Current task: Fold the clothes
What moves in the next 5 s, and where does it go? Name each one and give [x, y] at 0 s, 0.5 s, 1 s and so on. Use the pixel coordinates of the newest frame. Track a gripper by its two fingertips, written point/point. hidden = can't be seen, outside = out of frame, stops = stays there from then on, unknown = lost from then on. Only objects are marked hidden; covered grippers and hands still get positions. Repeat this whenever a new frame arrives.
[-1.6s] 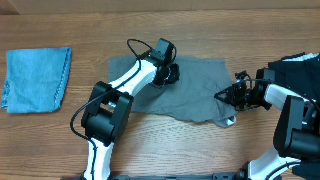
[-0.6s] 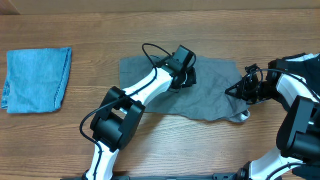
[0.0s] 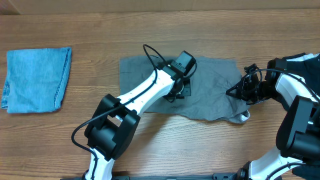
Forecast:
robot's left gripper: [181, 95]/[181, 95] [182, 102]/[182, 102] [185, 105]/[185, 105] [187, 91]/[188, 91] [186, 92]/[187, 92] [186, 77]/[186, 77] [186, 80]/[187, 80] [187, 64]/[187, 64] [184, 71]/[184, 71] [185, 55]/[185, 55] [182, 57]/[182, 57]

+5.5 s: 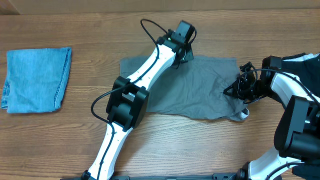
gray shorts: [183, 87] [183, 87] [183, 87] [183, 87] [183, 87] [180, 86] [174, 85] [167, 84] [159, 85] [150, 85] [143, 86]
robot's left gripper: [184, 57]/[184, 57] [183, 67]/[183, 67] [192, 89]/[192, 89] [185, 88]/[185, 88] [185, 90]/[185, 90] [185, 89]/[185, 89] [185, 87]/[185, 87] [150, 70]/[150, 70] [138, 72]/[138, 72] [124, 64]/[124, 64] [120, 65]/[120, 65]
robot's right gripper: [224, 92]/[224, 92] [225, 93]/[225, 93] [225, 93]/[225, 93] [225, 93]/[225, 93] [225, 93]/[225, 93] [226, 81]/[226, 81] [203, 87]/[203, 87] [189, 81]/[189, 81] [170, 85]/[170, 85] [147, 90]/[154, 86] [125, 88]/[139, 80]

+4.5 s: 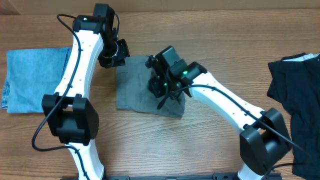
gray shorts: [150, 85] [143, 86] [137, 86] [133, 87] [131, 87] [129, 89] [126, 90] [125, 92] stops
robot's left gripper: [124, 64]/[124, 64] [120, 65]/[120, 65] [118, 59]/[118, 59] [110, 53]/[114, 51] [111, 52]/[118, 48] [111, 53]/[119, 48] [109, 53]/[117, 49] [109, 54]/[117, 50] [103, 57]/[113, 52] [131, 69]/[131, 69] [137, 79]/[144, 80]
robot's right gripper: [147, 90]/[154, 86] [125, 88]/[139, 80] [122, 90]/[138, 81] [121, 91]/[136, 83] [111, 101]/[127, 88] [115, 114]/[130, 99] [102, 115]/[116, 96] [110, 98]/[123, 77] [110, 89]/[131, 68] [208, 55]/[236, 60] [234, 55]/[259, 67]

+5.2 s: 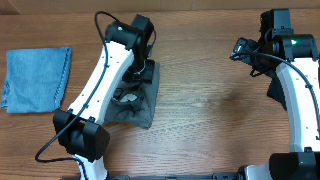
robot's left gripper: [136, 82]/[149, 83] [132, 93]/[144, 94] [126, 94]/[127, 94] [99, 93]/[111, 92] [98, 92]/[106, 91] [120, 64]/[133, 63] [134, 78]/[146, 80] [134, 78]/[144, 81] [135, 82]/[135, 82] [110, 66]/[113, 66] [90, 60]/[104, 59]

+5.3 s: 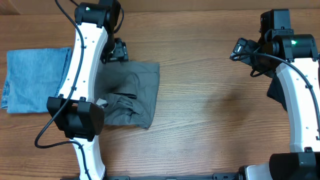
robot's left gripper: [99, 67]/[121, 63] [107, 93]/[129, 87] [105, 100]/[124, 94] [100, 117]/[113, 114] [96, 129]/[110, 126] [91, 110]/[102, 107] [98, 91]/[114, 86] [103, 98]/[120, 90] [106, 123]/[117, 118] [101, 110]/[107, 108] [116, 82]/[131, 85]

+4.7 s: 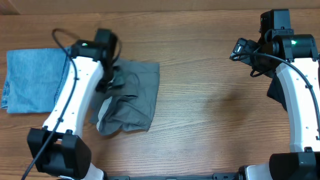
robot's left gripper: [108, 88]/[119, 86] [114, 85]/[128, 90] [123, 85]/[136, 94] [123, 90]/[135, 100] [126, 86]/[135, 95] [124, 89]/[133, 99] [128, 83]/[128, 84] [118, 61]/[118, 61] [107, 59]/[109, 60] [106, 65]/[107, 66] [133, 71]/[133, 71]

